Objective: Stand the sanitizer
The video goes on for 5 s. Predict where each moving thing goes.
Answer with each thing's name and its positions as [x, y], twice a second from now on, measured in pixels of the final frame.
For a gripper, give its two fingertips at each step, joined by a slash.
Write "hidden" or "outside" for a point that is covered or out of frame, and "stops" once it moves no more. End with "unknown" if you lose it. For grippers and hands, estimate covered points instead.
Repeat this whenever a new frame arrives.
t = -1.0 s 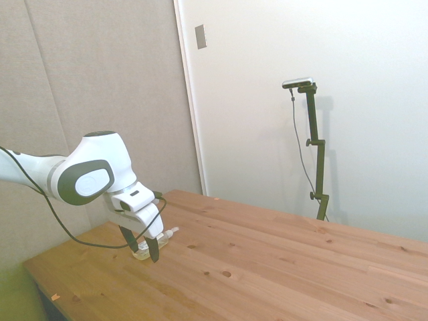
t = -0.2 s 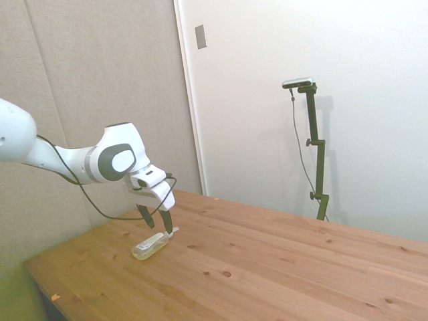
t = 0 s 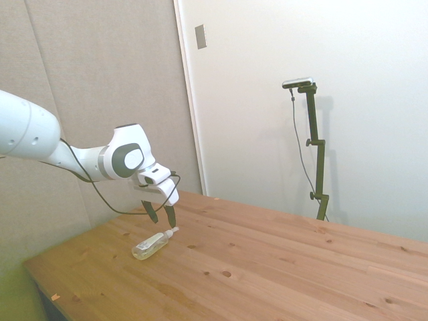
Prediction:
clear sanitizer pump bottle: [153, 244] [153, 244] [153, 244] [153, 244] [154, 245] [161, 241] [180, 220] [195, 212] [208, 211] stops
gripper: [172, 225]/[157, 221] [177, 227]/[162, 224] [181, 234]/[167, 231] [183, 235]/[171, 231] [182, 235]/[176, 232] [185, 230]/[184, 230] [194, 199]/[193, 199] [202, 188]/[201, 188] [211, 188]/[211, 188] [210, 190]/[210, 190] [207, 190]/[207, 190]

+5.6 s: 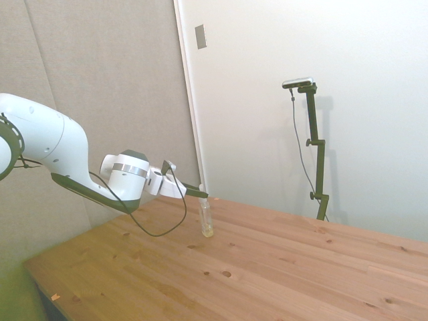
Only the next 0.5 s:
gripper: [204, 194]/[201, 191] [198, 206]/[191, 201]

